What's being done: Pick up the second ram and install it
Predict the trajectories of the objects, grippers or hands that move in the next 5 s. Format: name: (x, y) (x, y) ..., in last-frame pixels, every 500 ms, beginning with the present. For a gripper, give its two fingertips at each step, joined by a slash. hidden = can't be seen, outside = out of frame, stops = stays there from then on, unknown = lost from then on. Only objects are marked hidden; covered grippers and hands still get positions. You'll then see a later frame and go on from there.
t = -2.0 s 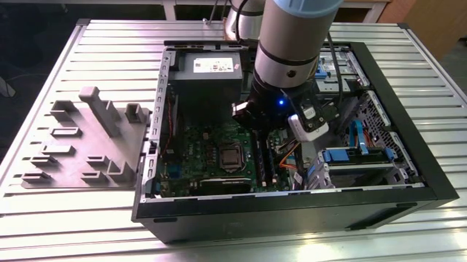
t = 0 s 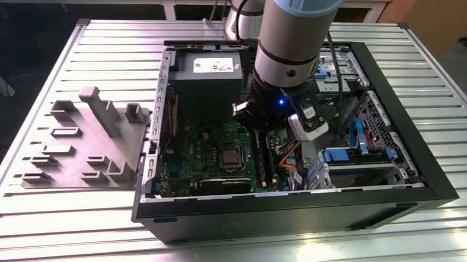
gripper: (262, 142)/(262, 142) (262, 141)/(261, 141) (261, 137)/(261, 137) (260, 133)/(260, 133) stops

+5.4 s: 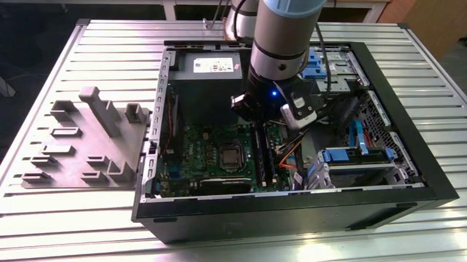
gripper: (258, 133)/(258, 133) (258, 134)/(258, 134) (258, 135)/(258, 135) (258, 135)/(258, 135) (258, 135)/(258, 135) (258, 132)/(258, 132) (259, 132)/(259, 132) (260, 139)/(260, 139) (261, 147)/(261, 147) (263, 154)/(262, 154) (264, 160)/(264, 160)

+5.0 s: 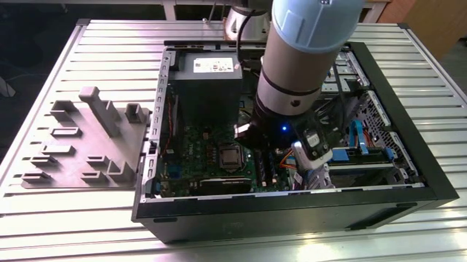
gripper: (264, 160)/(264, 160) (265, 166)/(264, 166) (265, 168)/(265, 168) (264, 170)/(264, 170) (264, 170)/(264, 170) (264, 171)/(264, 171) (264, 172)/(264, 172) (264, 172)/(264, 172) (265, 169)/(265, 169) (265, 166)/(264, 166) (263, 158)/(263, 158)

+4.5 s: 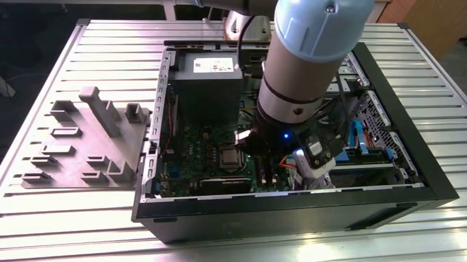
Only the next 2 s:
gripper: (265, 166)/(264, 166) (263, 158)/(263, 158) (262, 154)/(262, 154) stops

